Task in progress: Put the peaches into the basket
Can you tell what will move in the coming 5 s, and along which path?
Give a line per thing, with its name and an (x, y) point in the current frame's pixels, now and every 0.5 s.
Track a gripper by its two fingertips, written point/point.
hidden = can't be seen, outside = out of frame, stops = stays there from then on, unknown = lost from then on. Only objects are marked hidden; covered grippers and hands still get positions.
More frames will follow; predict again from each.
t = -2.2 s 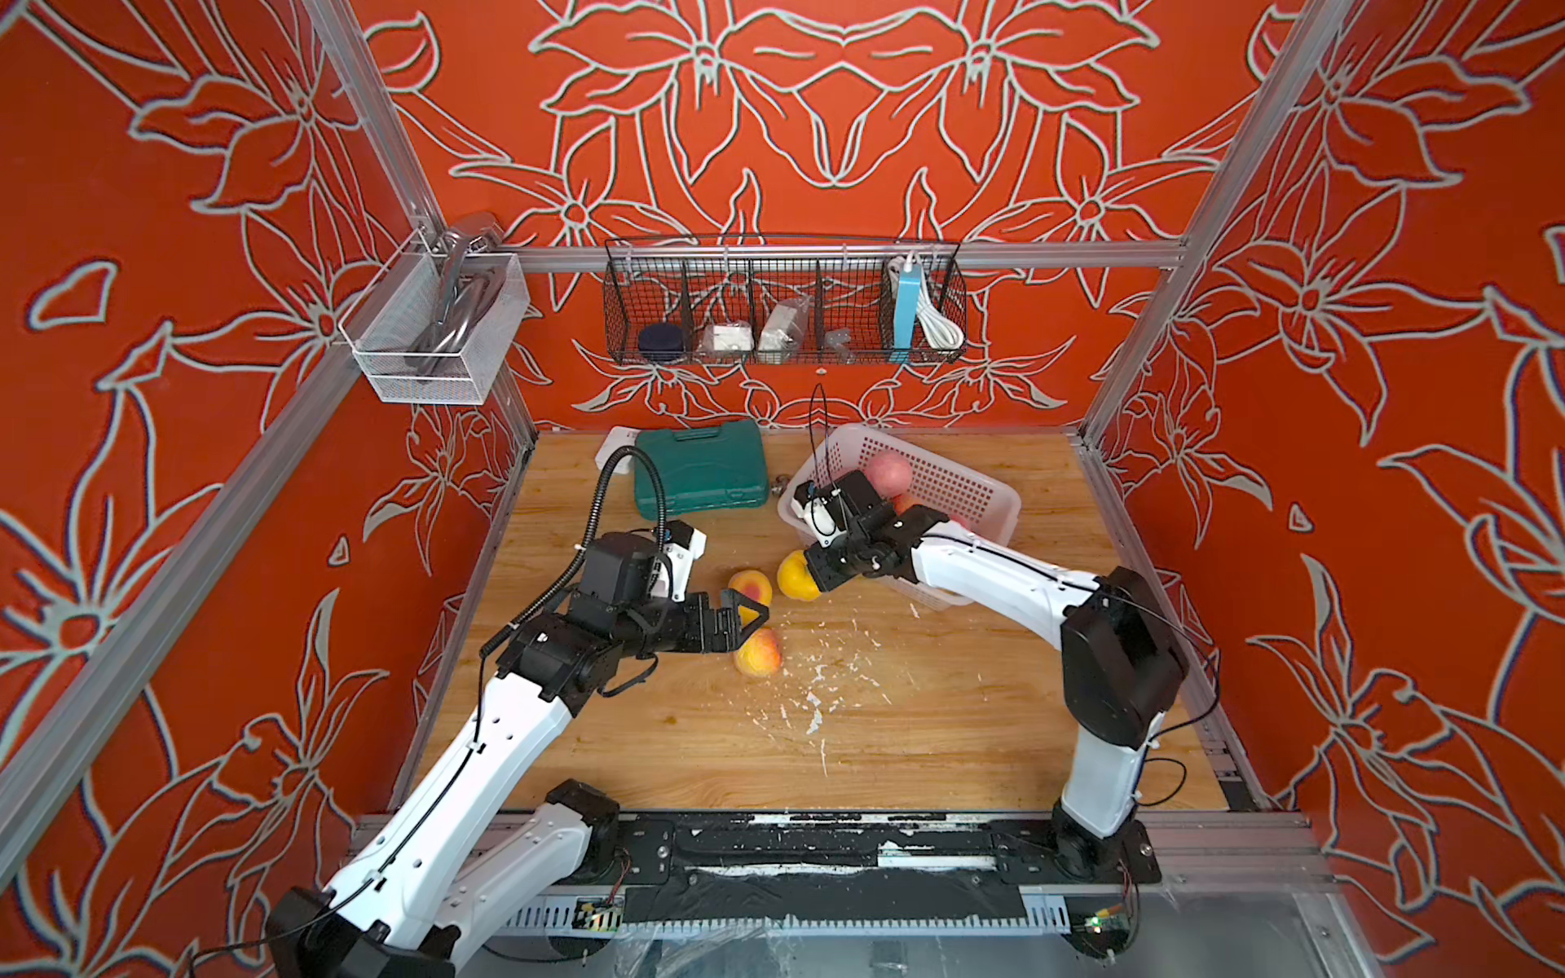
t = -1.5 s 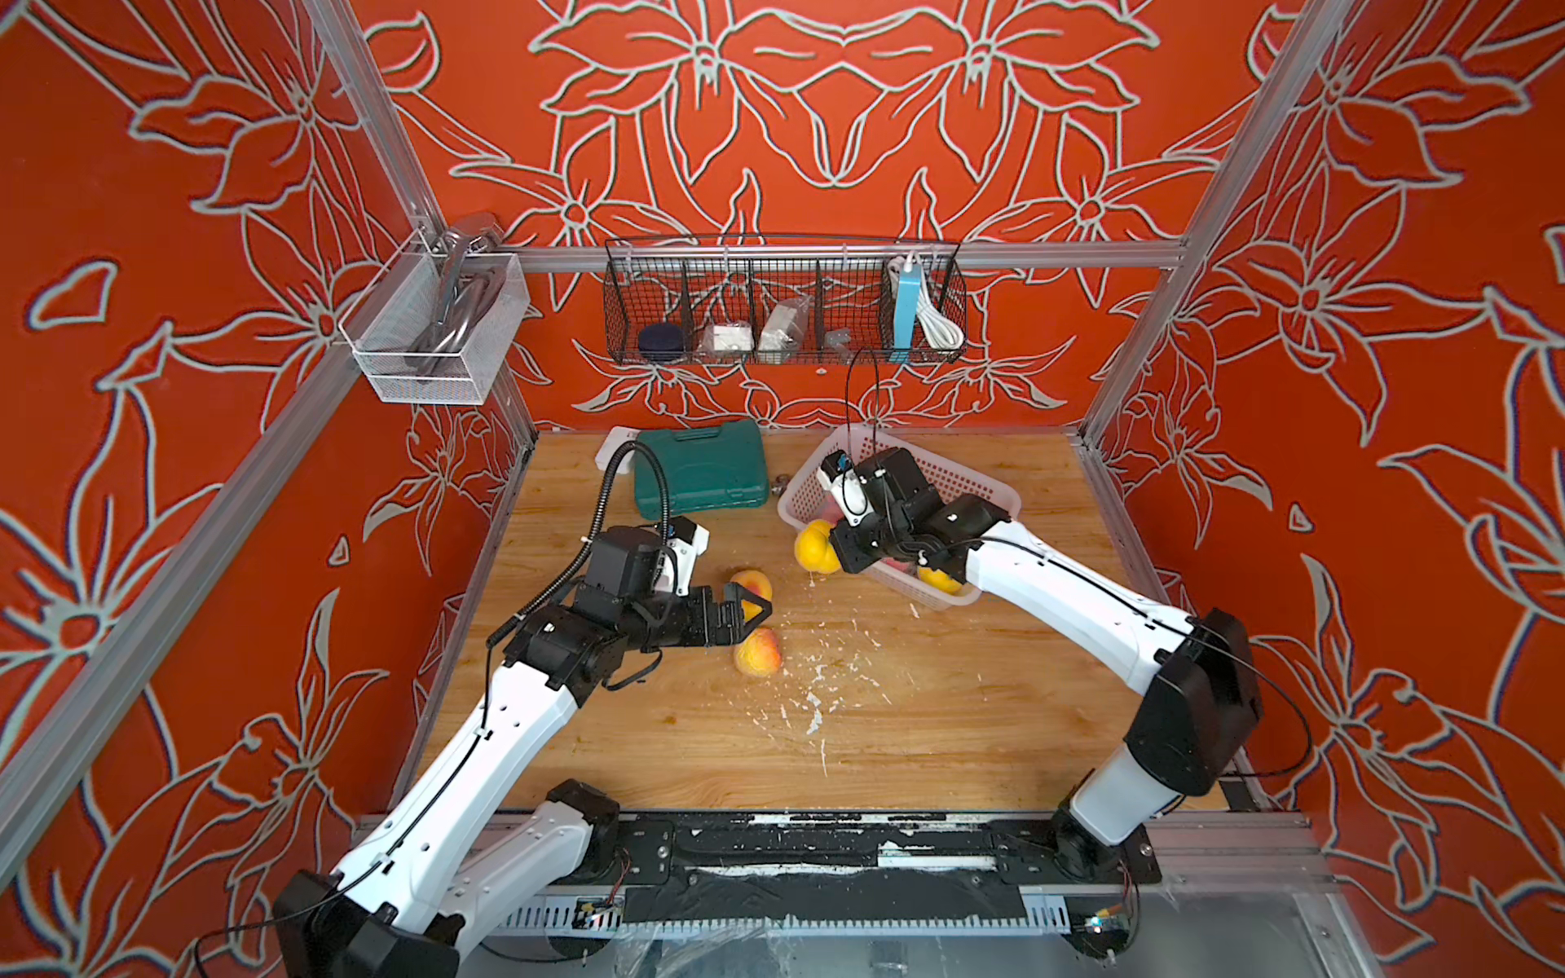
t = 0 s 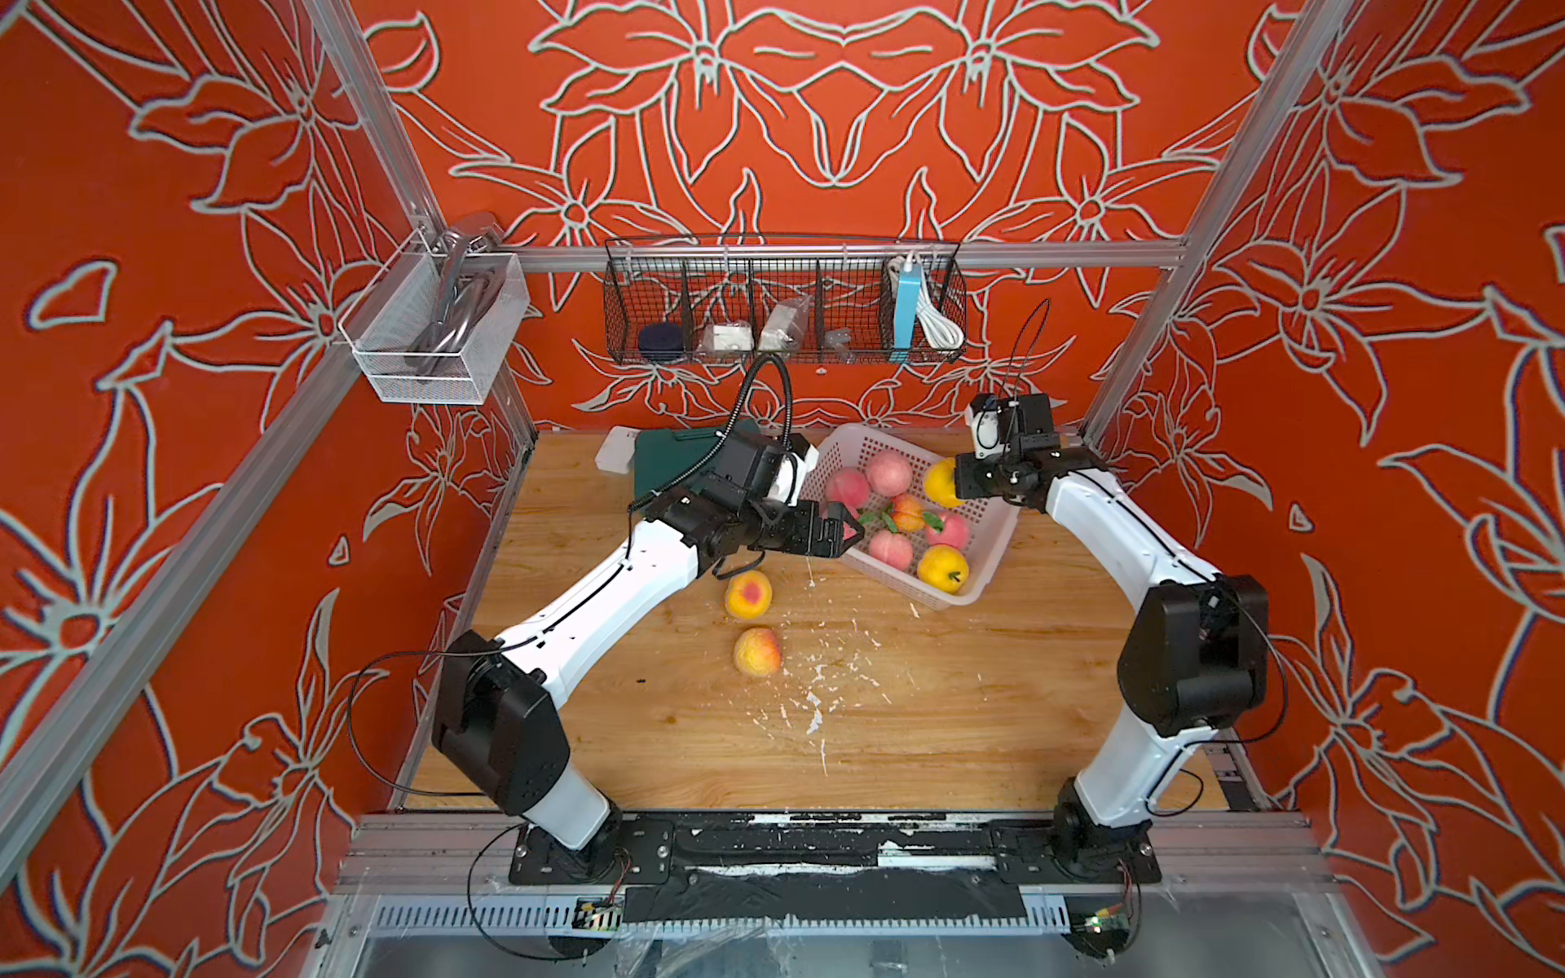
left gripper: (861, 535)/(863, 526) (863, 536)/(866, 527) (861, 542)/(864, 532) (838, 567)/(840, 557) (794, 617)/(797, 604) (773, 654)/(775, 633) (775, 661)/(777, 632) (779, 661)/(781, 631) (779, 660)/(781, 633) (780, 657)/(782, 635) (790, 644)/(792, 625)
right gripper: (956, 496)/(954, 467) (947, 500)/(945, 469) (944, 502)/(943, 468) (945, 501)/(942, 467) (934, 533)/(927, 503) (917, 612)/(899, 580) (921, 650)/(895, 618) stops

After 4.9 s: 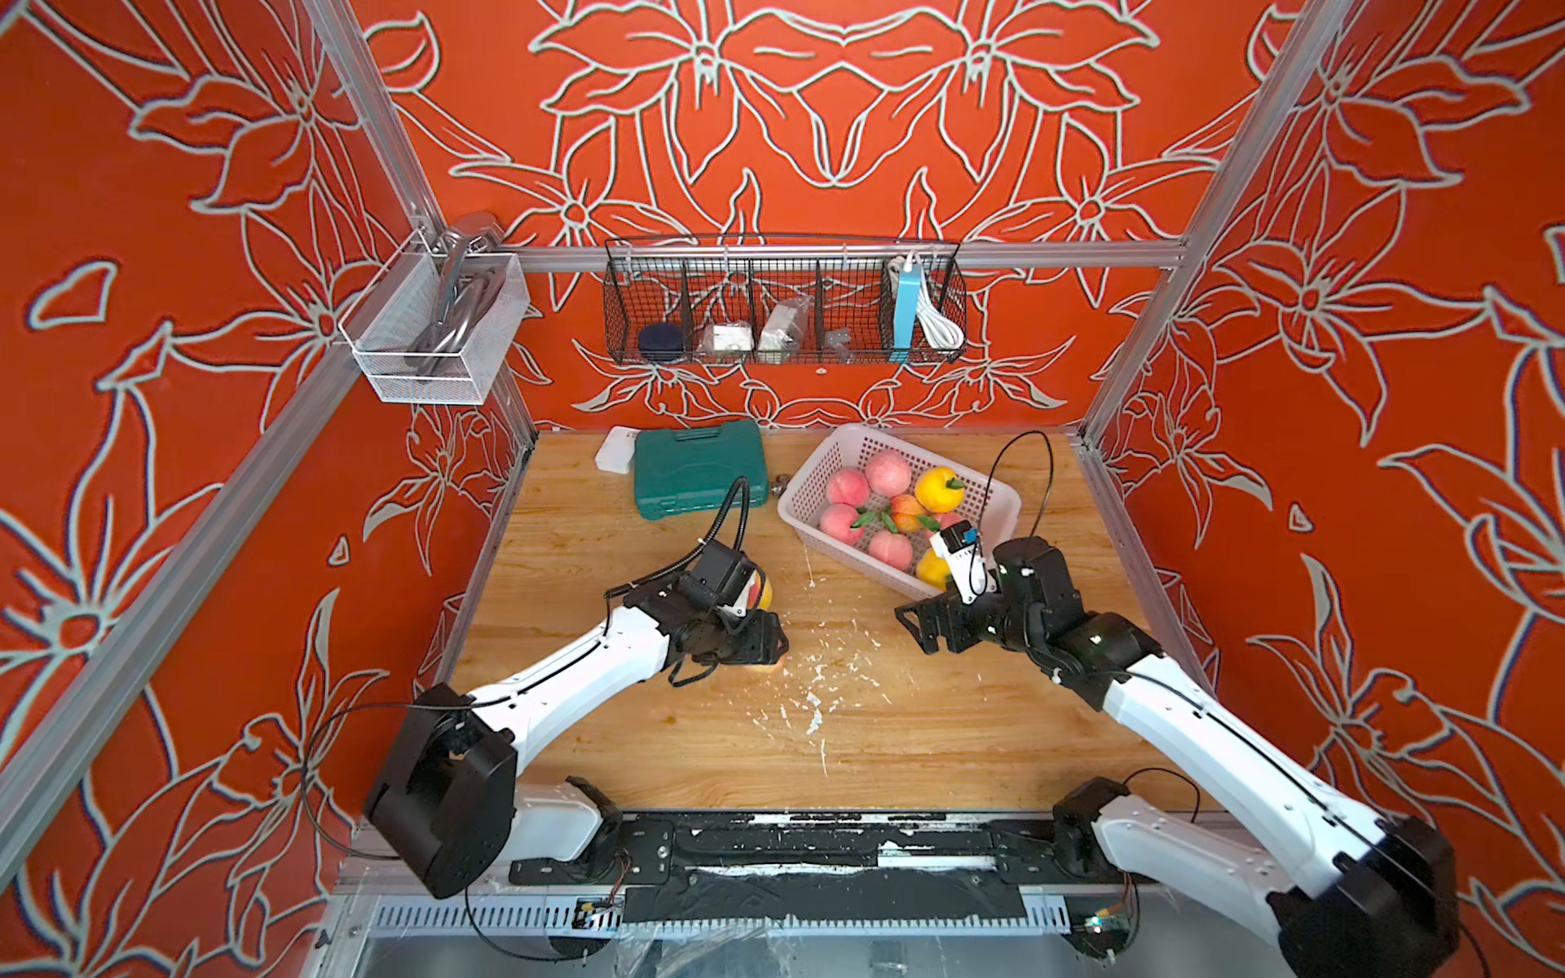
orange-pink peach: (765, 643) (799, 615) (822, 604) (830, 600) (832, 596) (834, 594) (835, 593) (842, 587) (881, 557) (944, 516) hidden
left gripper: (782, 653)/(785, 633) (816, 615)/(816, 600) (840, 595)/(834, 585) (850, 588)/(843, 581) (853, 586)/(846, 579) (853, 584)/(846, 577) (853, 580)/(844, 576) (846, 578)/(835, 574) (811, 582)/(809, 573) (801, 594)/(799, 584) (805, 594)/(802, 584)
right gripper: (924, 648)/(895, 614) (922, 661)/(879, 622) (910, 669)/(860, 632) (884, 667)/(835, 635) (865, 650)/(819, 621) (858, 638)/(814, 609) (856, 632)/(815, 604) (861, 621)/(823, 595) (892, 589)/(862, 567) (946, 536)/(931, 511) (963, 526)/(954, 497)

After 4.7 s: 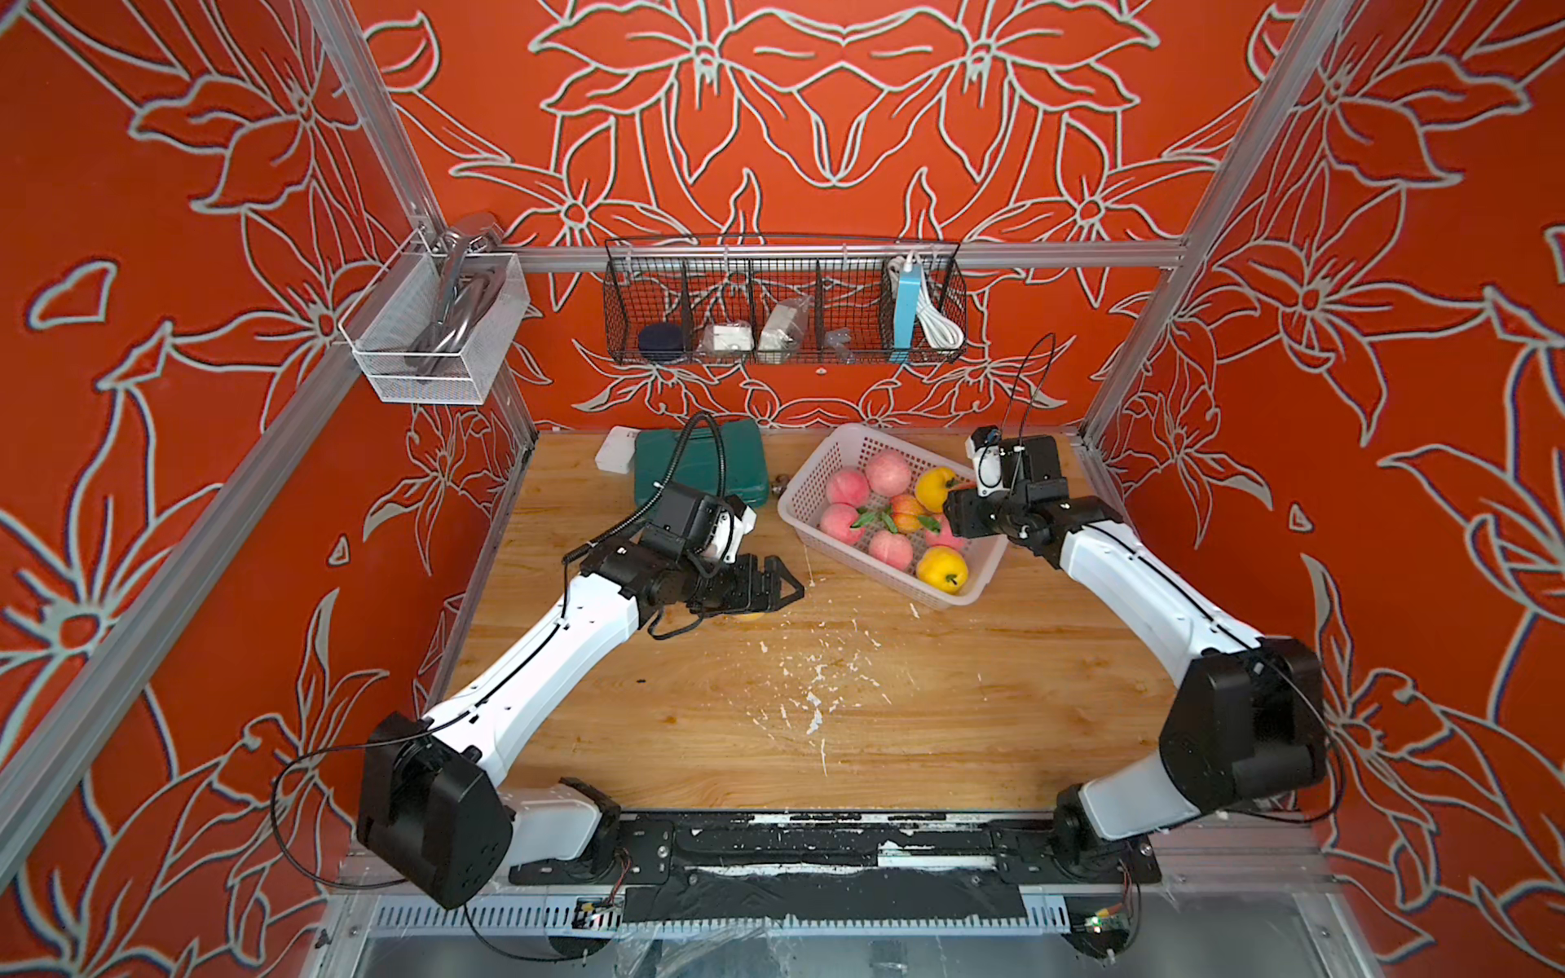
left gripper: (805, 594)/(802, 584) (805, 594)/(802, 584) (806, 596)/(804, 586) (807, 598)/(805, 588) (807, 598)/(805, 588) (802, 598)/(798, 586) (789, 599)/(786, 582) (777, 596)/(779, 574) (768, 598)/(775, 572) (747, 594)/(784, 588) (734, 594)/(780, 595)
right gripper: (956, 528)/(944, 501) (968, 525)/(961, 494) (972, 525)/(967, 493) (968, 526)/(964, 494) (964, 526)/(962, 494) (961, 526)/(959, 491) (963, 524)/(958, 487) (950, 546)/(939, 512) (931, 579)/(912, 547) (931, 602)/(912, 571) (930, 604)/(911, 572)

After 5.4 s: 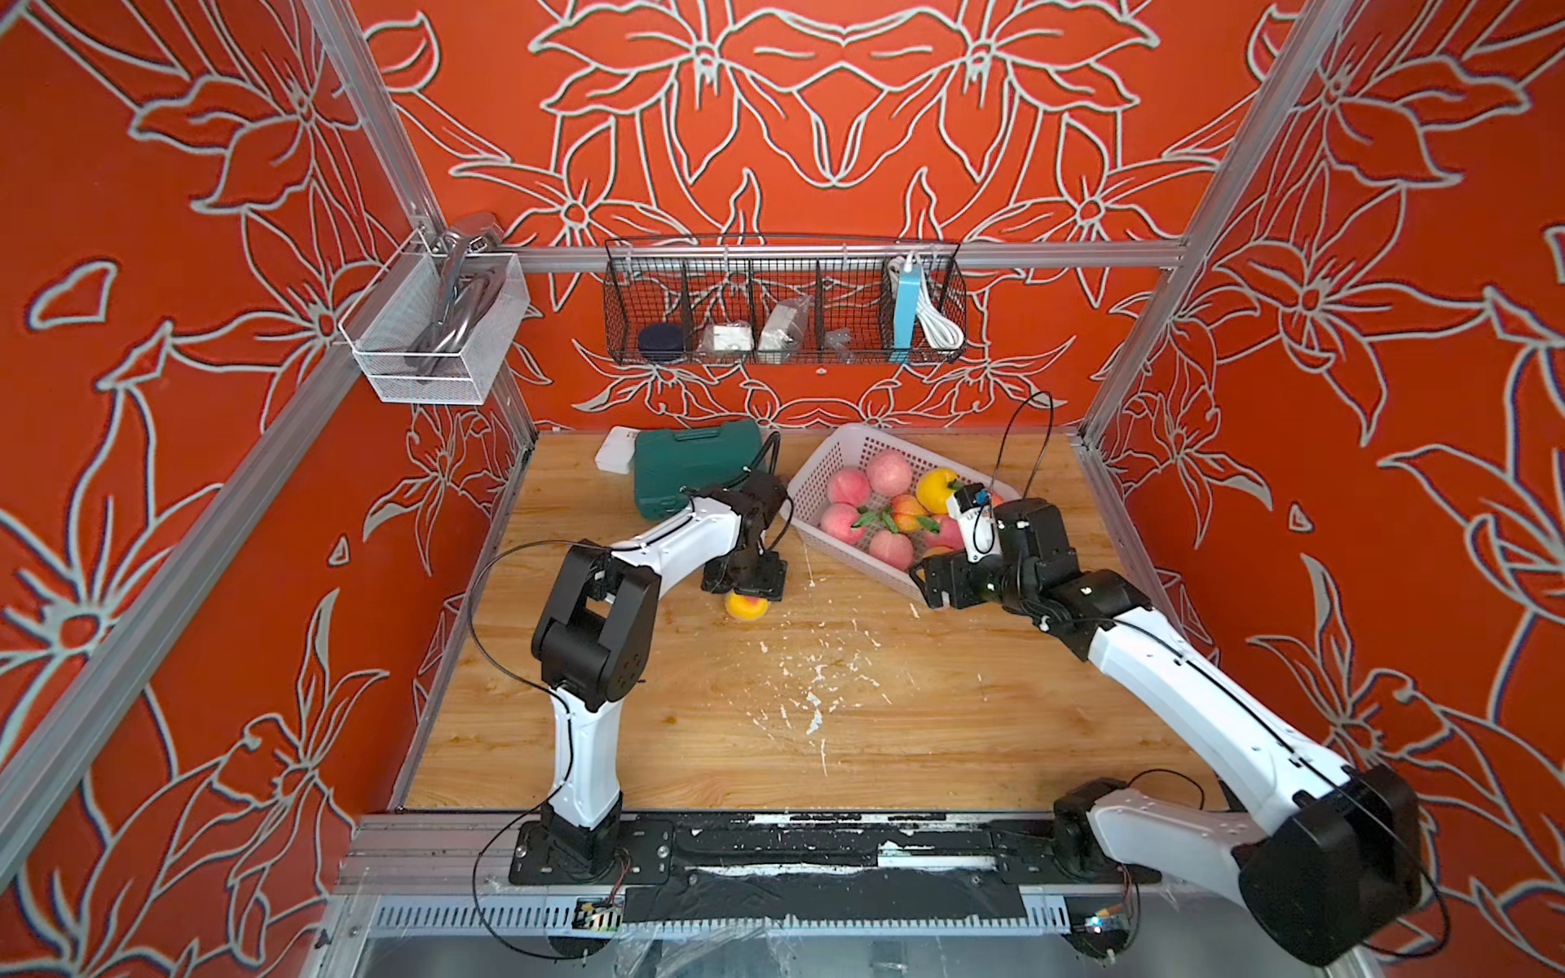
yellow peach with red blush: (748, 594) (748, 598) (762, 598) (778, 596) (795, 594) (803, 592) (808, 594) (810, 597) (812, 597) (820, 590) (854, 558)
left gripper: (724, 594)/(775, 599) (724, 596)/(775, 601) (751, 591)/(780, 599) (785, 584)/(786, 597) (819, 577)/(792, 594) (828, 574)/(797, 596) (831, 575)/(800, 600) (832, 579)/(800, 604) (836, 579)/(802, 604) (825, 574)/(797, 597) (794, 568)/(780, 571)
right gripper: (929, 604)/(910, 572) (931, 606)/(914, 574) (923, 620)/(896, 587) (913, 638)/(874, 603) (902, 655)/(851, 619) (880, 655)/(828, 620) (862, 653)/(811, 619) (850, 650)/(799, 616) (849, 648)/(797, 614) (852, 641)/(805, 608) (868, 601)/(834, 573)

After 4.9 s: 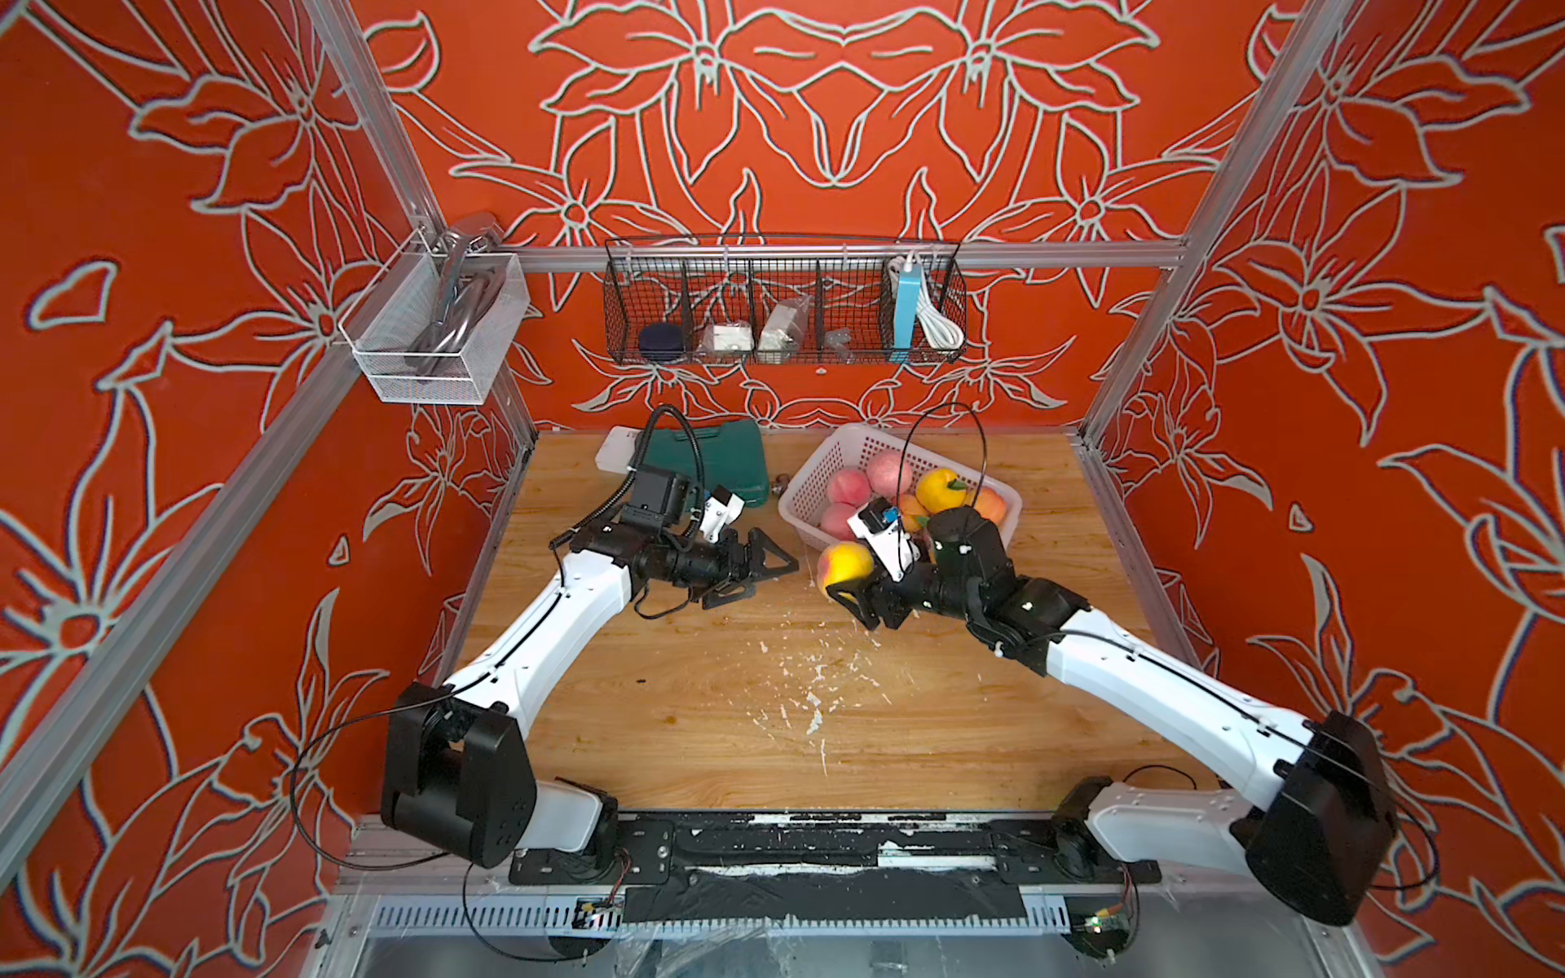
yellow peach with red blush: (846, 572) (888, 501) (861, 484) (851, 489) (834, 491) (829, 496) (826, 499) stops
left gripper: (797, 565)/(782, 570) (780, 582)/(770, 577) (778, 582)/(770, 577) (775, 582)/(768, 575) (775, 587)/(768, 579) (775, 587)/(768, 579) (775, 587)/(768, 579) (778, 584)/(770, 577) (778, 584)/(770, 577) (756, 589)/(754, 575) (734, 594)/(738, 574)
right gripper: (863, 619)/(826, 589) (888, 533)/(863, 509) (858, 509)/(839, 484) (846, 513)/(826, 491) (826, 513)/(807, 491) (822, 518)/(807, 496) (822, 518)/(805, 496) (822, 521)/(805, 496) (822, 521)/(805, 494) (868, 552)/(853, 522) (915, 583)/(902, 549)

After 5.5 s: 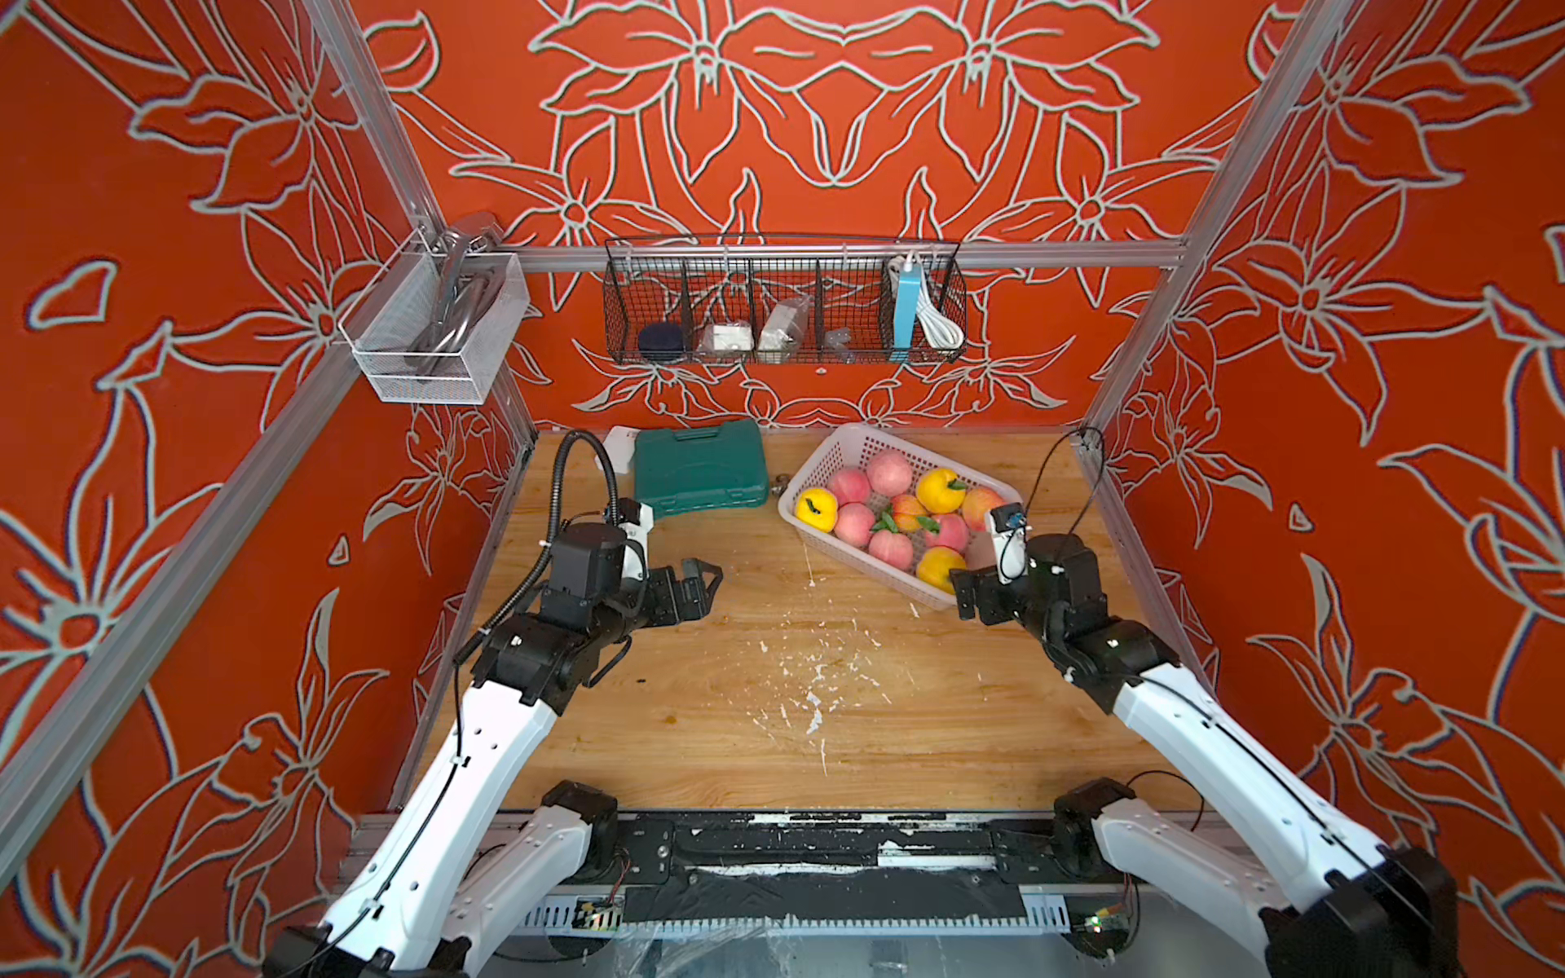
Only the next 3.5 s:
left gripper: (712, 599)/(721, 572) (683, 599)/(688, 572) (660, 602)/(661, 575) (653, 611)/(650, 584) (662, 618)/(660, 587) stops
right gripper: (961, 614)/(951, 577) (987, 614)/(982, 580) (1000, 615)/(999, 584) stops

